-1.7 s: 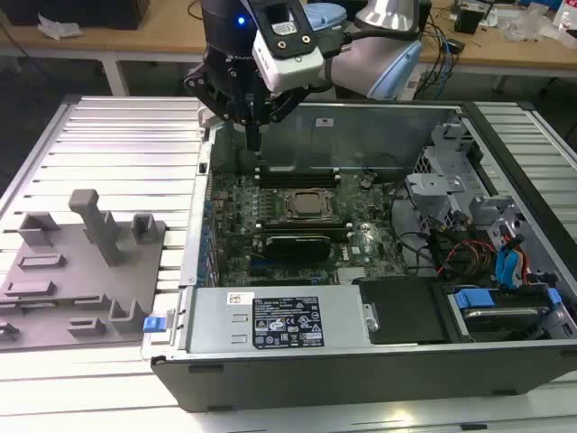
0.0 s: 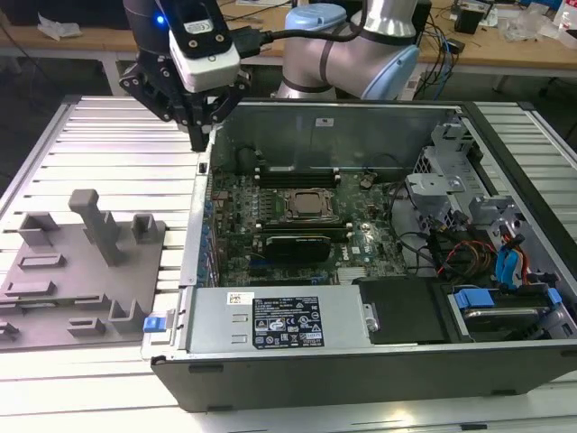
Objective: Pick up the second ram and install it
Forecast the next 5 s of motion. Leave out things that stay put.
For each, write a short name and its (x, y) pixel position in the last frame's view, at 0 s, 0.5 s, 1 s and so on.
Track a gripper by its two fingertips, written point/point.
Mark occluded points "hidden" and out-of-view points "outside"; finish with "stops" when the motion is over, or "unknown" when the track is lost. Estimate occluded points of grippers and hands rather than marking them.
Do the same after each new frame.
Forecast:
gripper: (196, 153)/(195, 153) (186, 153)/(186, 153) (179, 154)/(178, 154) (172, 154)/(172, 154) (156, 155)/(156, 155) (144, 155)/(143, 155) (132, 156)/(132, 156) (117, 156)/(117, 156) (104, 156)/(103, 156) (87, 157)/(86, 157) (77, 157)/(76, 157)

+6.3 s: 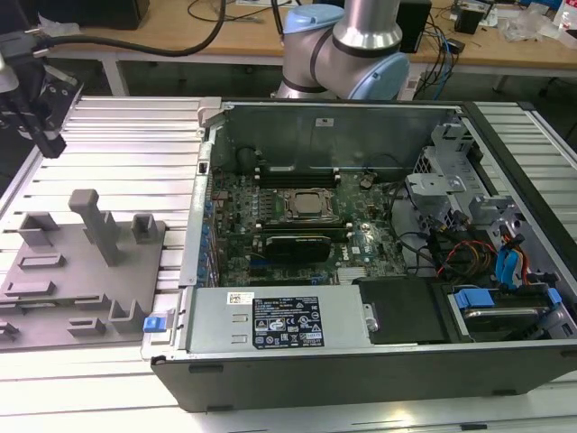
gripper: (47, 159)/(46, 159) (36, 168)/(36, 168) (24, 181)/(24, 181) (11, 194)/(10, 194) stops

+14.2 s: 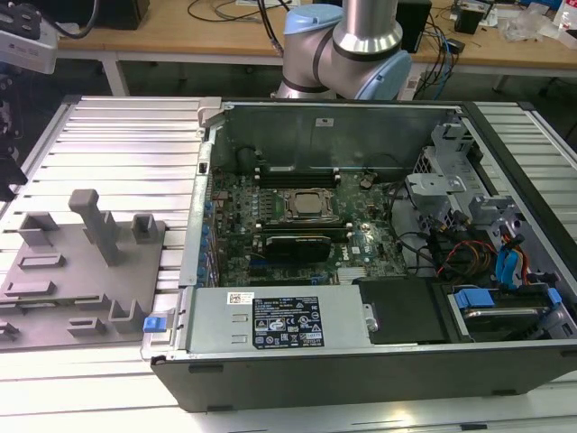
gripper: (7, 190)/outside (9, 194)/outside (10, 198)/(1, 212) (12, 201)/(3, 215) (14, 204)/(6, 218) (16, 207)/(8, 221) (19, 209)/(11, 224) (20, 212)/(13, 226) (22, 214)/(14, 228) (24, 216)/(16, 230) (25, 218)/(18, 232)

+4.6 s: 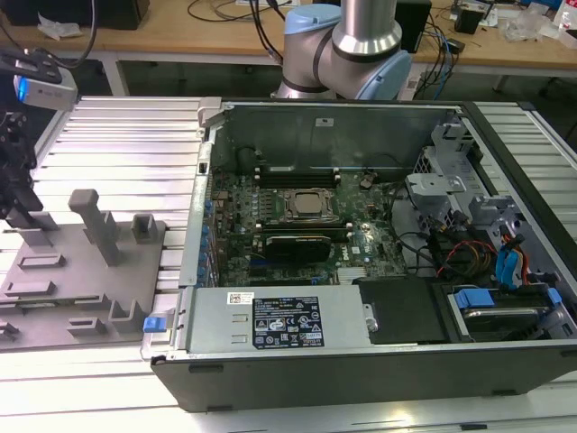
gripper: (24, 216)/(16, 230) (26, 219)/(18, 233) (27, 221)/(20, 235) (27, 227)/(19, 241) (21, 234)/(13, 249) (19, 238)/(11, 252) (17, 244)/(9, 258) (17, 246)/(10, 261) (18, 249)/(10, 264) (18, 251)/(10, 266) (18, 256)/(11, 271)

